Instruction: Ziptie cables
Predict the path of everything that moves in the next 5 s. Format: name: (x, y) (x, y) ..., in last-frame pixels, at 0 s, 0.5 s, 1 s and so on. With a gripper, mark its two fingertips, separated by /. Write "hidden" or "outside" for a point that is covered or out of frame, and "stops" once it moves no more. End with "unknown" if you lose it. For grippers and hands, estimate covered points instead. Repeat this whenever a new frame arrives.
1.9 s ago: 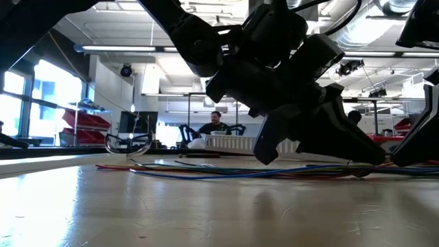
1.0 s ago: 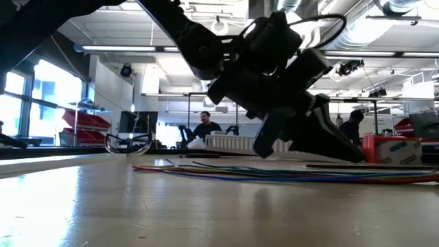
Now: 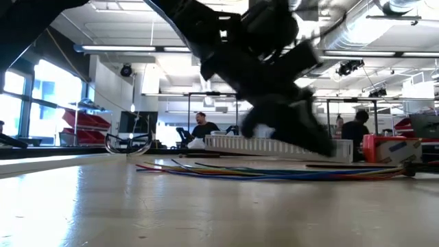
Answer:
multicolored cable bundle: (292, 173) (283, 176) (262, 181) (252, 185) stops
black zip tie: (417, 169) (385, 167) (361, 148) (351, 141) (352, 144) (355, 136) (376, 156) stops
robot's left gripper: (324, 158)/(321, 163) (220, 220)/(220, 220) (293, 116)/(293, 116) (351, 130)/(350, 136) (342, 158)/(343, 166) (350, 146)/(350, 146) (348, 153)/(348, 153) (362, 131)/(362, 132) (366, 151)/(368, 156) (369, 155)/(372, 160) (370, 158)/(372, 160)
robot's right gripper: outside (397, 165)/(397, 165) (360, 126)/(360, 127) (373, 136)/(373, 136) (372, 136)/(372, 136) (382, 133)/(382, 133) outside outside (428, 136)/(416, 143) stops

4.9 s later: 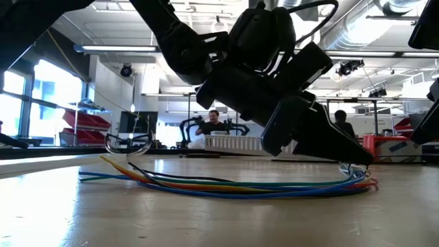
multicolored cable bundle: (252, 187) (252, 187) (252, 187) (251, 186) (250, 186) (250, 187) (250, 187) (250, 187) (247, 187) (244, 187) (243, 187)
black zip tie: (376, 158) (376, 159) (375, 160) (375, 159) (374, 160) (374, 161) (374, 161) (375, 162) (376, 164) (379, 168) (379, 169)
robot's left gripper: (370, 158)/(371, 161) (373, 155)/(373, 156) (373, 155)/(373, 155) (375, 145)/(378, 147) (368, 154)/(373, 157) (371, 165)/(373, 166) (374, 162)/(377, 164) (376, 161)/(377, 162) (365, 164)/(365, 164) stops
robot's right gripper: (428, 134)/(417, 142) (416, 141)/(402, 144) (388, 163)/(381, 160) (390, 165)/(389, 165) (388, 164)/(388, 164) (388, 163)/(388, 163) (390, 165)/(390, 165) (391, 166)/(391, 166) (436, 177)/(436, 177) outside (435, 148)/(405, 141)

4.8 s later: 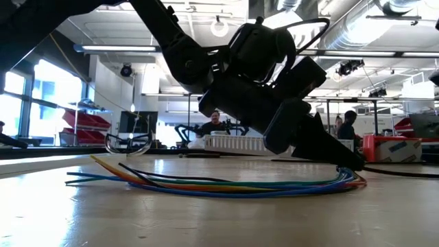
black zip tie: (381, 171) (376, 167) (371, 164) (371, 164) (371, 165) (371, 165) (372, 166) (372, 165) (372, 163) (373, 161) (374, 156)
robot's left gripper: (362, 165)/(362, 165) (364, 153)/(364, 153) (356, 142)/(358, 141) (363, 153)/(366, 155) (364, 158)/(367, 161) (365, 162)/(368, 165) (370, 161)/(372, 163) (372, 162)/(372, 162) (372, 163)/(372, 163) (372, 163)/(372, 163) (362, 153)/(362, 153)
robot's right gripper: outside (386, 177)/(374, 166) (376, 174)/(373, 171) (375, 173)/(373, 171) (374, 173)/(373, 171) (371, 171)/(370, 170) (372, 171)/(371, 170) (374, 173)/(372, 170) (379, 164)/(374, 161) (379, 164)/(379, 164) (404, 165)/(404, 165)

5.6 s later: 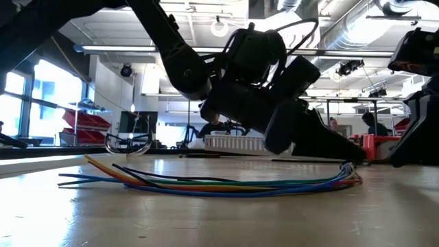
black zip tie: (367, 163) (365, 164) (364, 161) (363, 152) (361, 155) (358, 158) (356, 161) stops
robot's left gripper: (362, 153)/(365, 156) (360, 159)/(362, 162) (356, 163)/(356, 164) (356, 136)/(356, 136) (347, 143)/(347, 143) (350, 140)/(350, 140) (350, 151)/(351, 151) (353, 151)/(352, 153) (353, 154)/(356, 157) (354, 161)/(355, 162) (355, 160)/(355, 160)
robot's right gripper: (392, 165)/(392, 165) (386, 169)/(386, 169) (379, 150)/(379, 150) (380, 153)/(373, 149) (368, 143)/(357, 136) (365, 162)/(361, 157) (365, 167)/(364, 167) (368, 167)/(368, 167) (364, 164)/(364, 164) stops

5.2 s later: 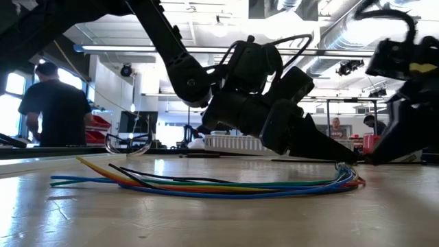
black zip tie: (355, 163) (355, 163) (355, 163) (355, 164) (355, 166) (355, 166) (356, 165) (356, 164) (357, 163) (358, 163) (366, 163)
robot's right gripper: (373, 164)/(373, 164) (411, 156)/(410, 155) (378, 150)/(373, 149) (362, 160)/(358, 160) (360, 171)/(359, 171) (362, 168)/(360, 168) (364, 167)/(364, 167) (364, 166)/(364, 166) (361, 161)/(361, 161) (372, 172)/(372, 172) (411, 179)/(410, 179)

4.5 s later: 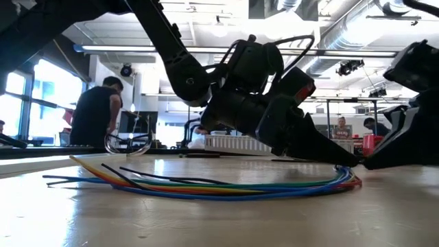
multicolored cable bundle: (228, 189) (227, 189) (227, 190) (226, 191) (225, 191) (221, 191) stops
black zip tie: (357, 163) (366, 163) stops
robot's left gripper: (358, 163)/(358, 163) (357, 165)/(357, 165) (360, 166)/(360, 166) (361, 166)/(361, 166) (361, 166)/(361, 166) (343, 154)/(343, 154) (325, 143)/(323, 142) (282, 130)/(281, 129) (275, 131)/(275, 130) (279, 129)/(278, 128) (281, 120)/(280, 119)
robot's right gripper: (369, 170)/(369, 170) (408, 180)/(408, 180) (370, 158)/(363, 158) (366, 164)/(362, 163) (367, 166)/(367, 166) (408, 174)/(408, 174) outside/(425, 166) (395, 110)/(390, 120) (377, 133)/(376, 133) (384, 158)/(385, 154) (378, 171)/(378, 170)

